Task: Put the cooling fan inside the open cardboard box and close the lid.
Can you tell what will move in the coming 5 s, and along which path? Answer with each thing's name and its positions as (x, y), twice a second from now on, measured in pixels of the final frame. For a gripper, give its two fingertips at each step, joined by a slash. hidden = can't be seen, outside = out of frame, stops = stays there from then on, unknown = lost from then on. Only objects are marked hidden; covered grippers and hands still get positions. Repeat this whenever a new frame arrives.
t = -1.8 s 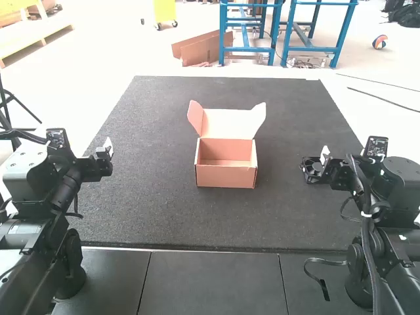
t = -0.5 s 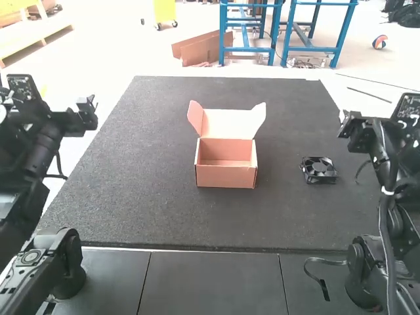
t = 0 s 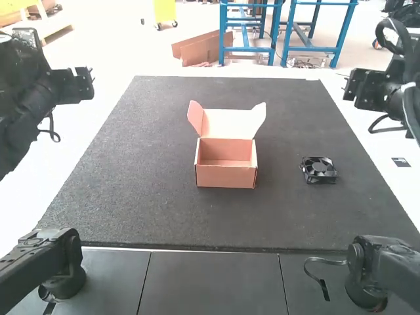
robot's left gripper: (44, 73)/(88, 69) (45, 101)/(88, 101) (73, 107)/(112, 110) (84, 107)/(121, 110) (87, 109)/(124, 112) (89, 106)/(125, 109) stops
robot's right gripper: (347, 84)/(388, 87) (337, 105)/(374, 109) (328, 131)/(363, 132) (343, 148)/(375, 149) (335, 157)/(364, 159) (336, 156)/(363, 158) (335, 165)/(362, 167) (334, 168)/(361, 170) (333, 169)/(360, 171) (333, 168)/(359, 170) (330, 168)/(356, 171)

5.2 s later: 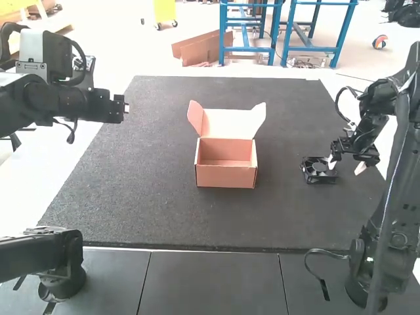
black cooling fan: (319, 170) (320, 169) (325, 157) (323, 132) (288, 119) (241, 123) (217, 133) (221, 143) (227, 143) (228, 158) (228, 164)
robot's left gripper: (89, 107)/(125, 108) (89, 107)/(125, 109) (89, 104)/(126, 105) (101, 112)/(136, 115) (101, 115)/(136, 118) (95, 119)/(131, 121) (88, 126)/(125, 128) (84, 125)/(121, 126) (84, 125)/(121, 126) (81, 124)/(119, 124) (82, 119)/(120, 119)
robot's right gripper: (332, 168)/(355, 171) (334, 171)/(335, 171) (339, 164)/(339, 164) (349, 134)/(349, 134) (307, 121)/(307, 121) (250, 132)/(250, 132) (233, 137)/(233, 137) (235, 138)/(235, 138) (241, 143)/(241, 143) (239, 149)/(241, 150) (220, 144)/(247, 149)

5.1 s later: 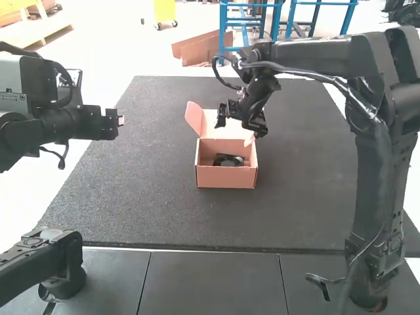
robot's left gripper: (83, 119)/(121, 119) (100, 108)/(136, 107) (114, 109)/(146, 106) (125, 104)/(155, 100) (139, 106)/(167, 103) (149, 107)/(176, 105) (171, 113)/(198, 112) stops
robot's right gripper: (218, 136)/(245, 142) (260, 99)/(288, 104) (269, 93)/(297, 97) (259, 101)/(284, 107) (250, 102)/(273, 108) (247, 100)/(270, 107) (246, 102)/(267, 109) (252, 106)/(262, 109) (256, 108)/(262, 110) (258, 107)/(263, 109) (260, 102)/(264, 103)

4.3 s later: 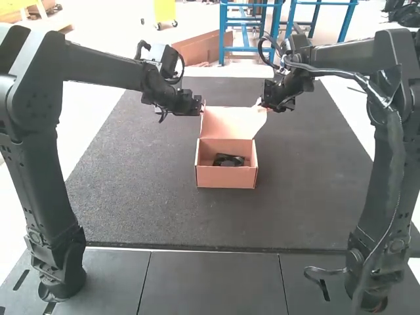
robot's left gripper: (175, 112)/(201, 111) (174, 112)/(201, 111) (174, 112)/(201, 111) (175, 112)/(202, 111) (175, 114)/(201, 114) (174, 117)/(200, 117) (173, 116)/(200, 116) (172, 118)/(199, 117) (176, 125)/(203, 124) (174, 129)/(200, 128) (168, 133)/(196, 133)
robot's right gripper: (257, 108)/(263, 109) (259, 103)/(264, 104) (260, 104)/(264, 105) (263, 107)/(263, 107) (265, 108)/(265, 108) (262, 110)/(262, 110) (260, 115)/(260, 115) (255, 126)/(255, 126) (255, 135)/(255, 135) (254, 150)/(254, 150) (253, 154)/(261, 154)

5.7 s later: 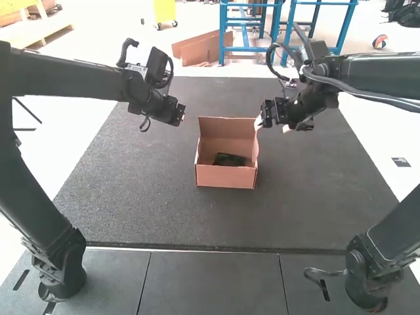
cardboard box with hinged lid: (226, 153) (226, 153) (226, 153) (226, 153) (226, 154) (226, 157) (226, 160) stops
robot's left gripper: (150, 108)/(179, 116) (161, 86)/(191, 95) (179, 84)/(208, 94) (185, 95)/(212, 104) (185, 108)/(212, 117) (183, 121)/(210, 130) (181, 136)/(207, 147) (180, 143)/(206, 154) (179, 66)/(210, 73) (155, 33)/(191, 34) (130, 66)/(166, 68)
robot's right gripper: (258, 128)/(283, 129) (289, 111)/(319, 109) (290, 114)/(319, 113) (296, 114)/(326, 113) (294, 115)/(323, 115) (293, 115)/(322, 115) (292, 115)/(321, 116) (292, 116)/(320, 117) (289, 111)/(317, 112) (292, 61)/(322, 60) (299, 81)/(331, 81)

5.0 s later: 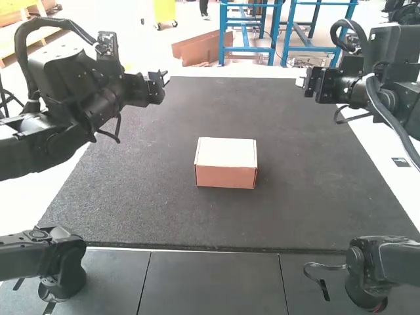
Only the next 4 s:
robot's left gripper: (130, 66)/(166, 68) (114, 95)/(151, 97) (107, 108)/(144, 112) (109, 122)/(144, 128) (88, 128)/(125, 130) (83, 138)/(120, 138) (71, 142)/(109, 138) (71, 142)/(109, 138) (74, 144)/(113, 143)
robot's right gripper: (299, 81)/(331, 81) (305, 105)/(339, 105) (313, 112)/(348, 112) (312, 120)/(348, 118) (312, 134)/(347, 132) (317, 137)/(353, 135) (319, 144)/(355, 143) (328, 148)/(365, 148) (330, 152)/(367, 153)

